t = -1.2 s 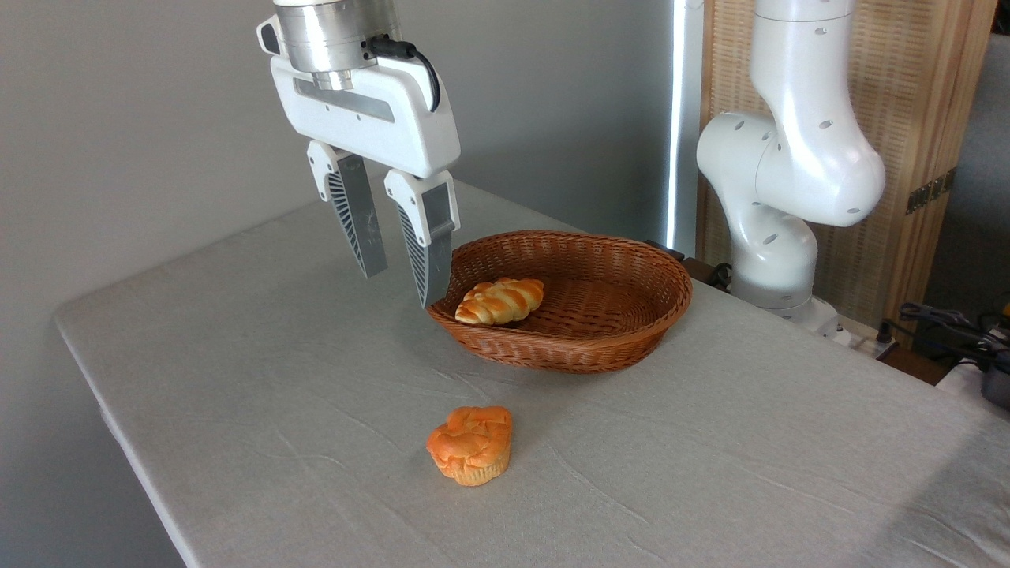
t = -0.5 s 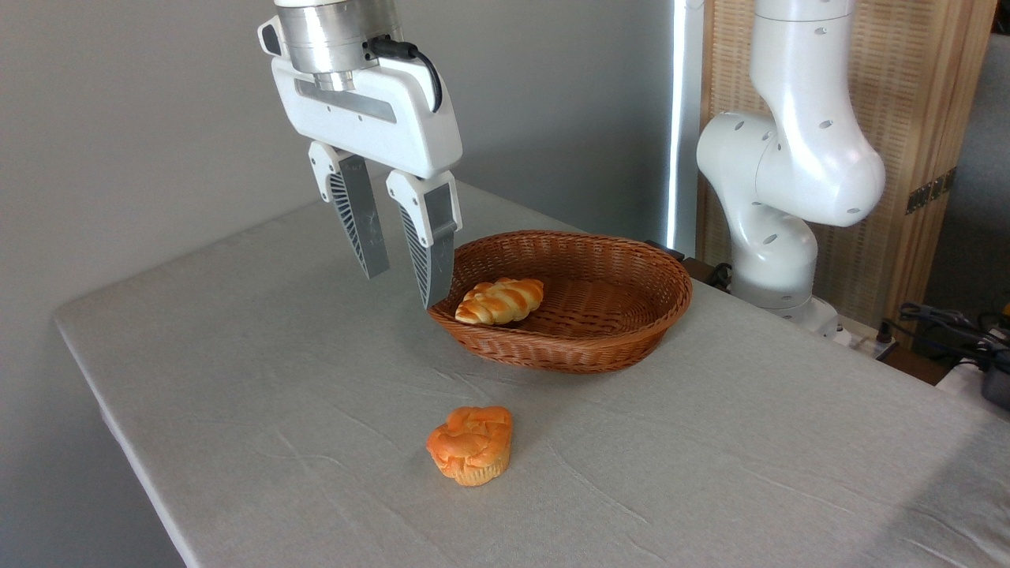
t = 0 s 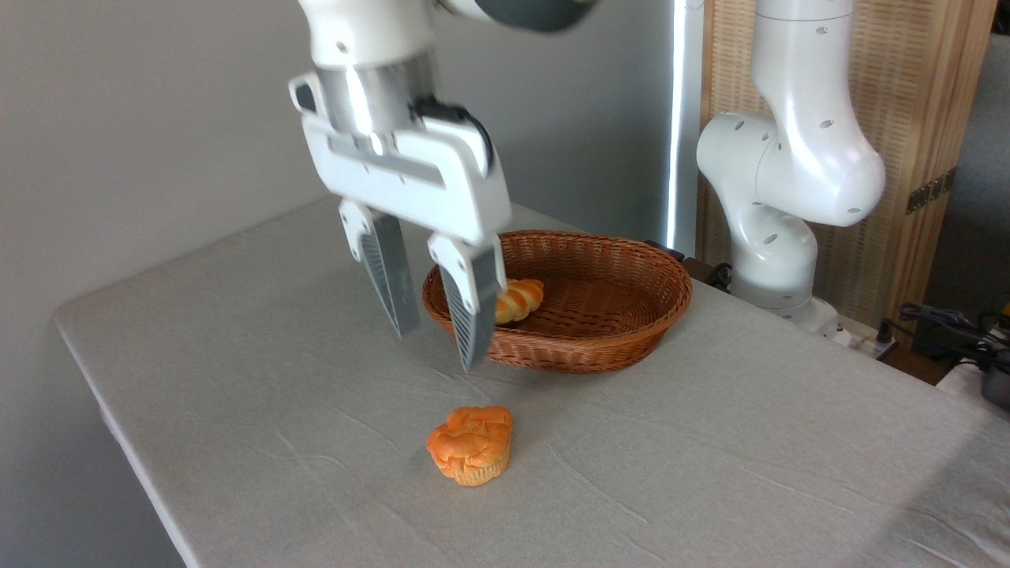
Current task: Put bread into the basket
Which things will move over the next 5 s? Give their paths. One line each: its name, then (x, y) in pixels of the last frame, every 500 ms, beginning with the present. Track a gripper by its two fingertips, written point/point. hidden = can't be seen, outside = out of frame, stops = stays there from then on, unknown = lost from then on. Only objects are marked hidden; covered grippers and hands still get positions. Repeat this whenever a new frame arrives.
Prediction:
orange muffin bread: (470, 445) (470, 445) (470, 445) (467, 443) (466, 443) (462, 437) (502, 349) (554, 282) (585, 289) (579, 284) (584, 294)
robot gripper: (410, 334)/(475, 368) (429, 372)/(492, 408) (448, 410)/(510, 448) (448, 418)/(510, 453) (456, 421)/(502, 447) (457, 412)/(495, 435) (498, 324)/(533, 343) (549, 259)/(579, 277) (581, 270)/(604, 287) (574, 268)/(601, 287) (528, 253)/(557, 277)

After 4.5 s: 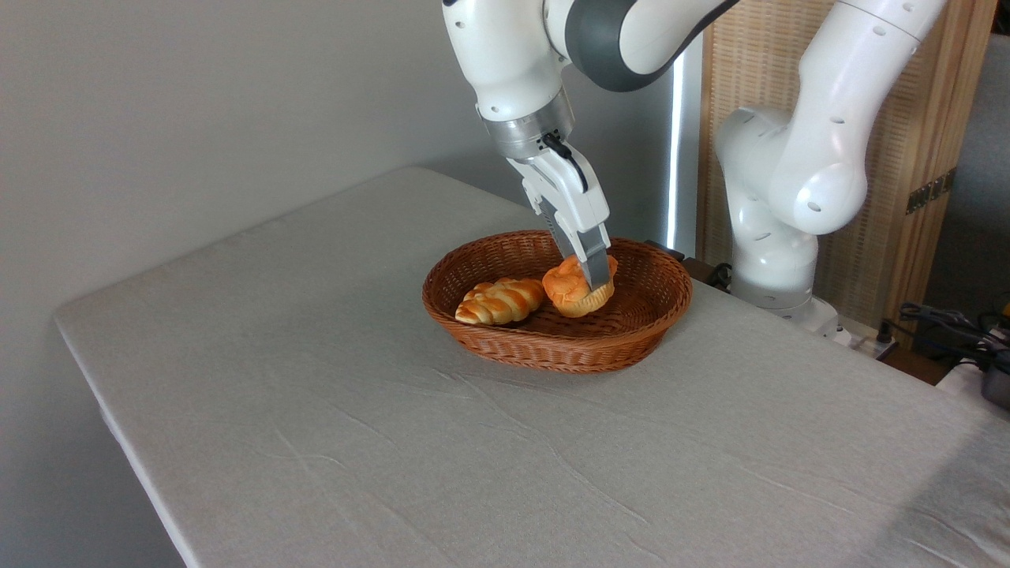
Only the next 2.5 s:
orange muffin bread: (579, 284) (584, 294) (589, 304) stops
robot gripper: (574, 268)/(601, 287) (528, 253)/(557, 277) (481, 238)/(514, 267) (446, 242)/(486, 272) (413, 250)/(462, 280) (387, 257)/(443, 287)

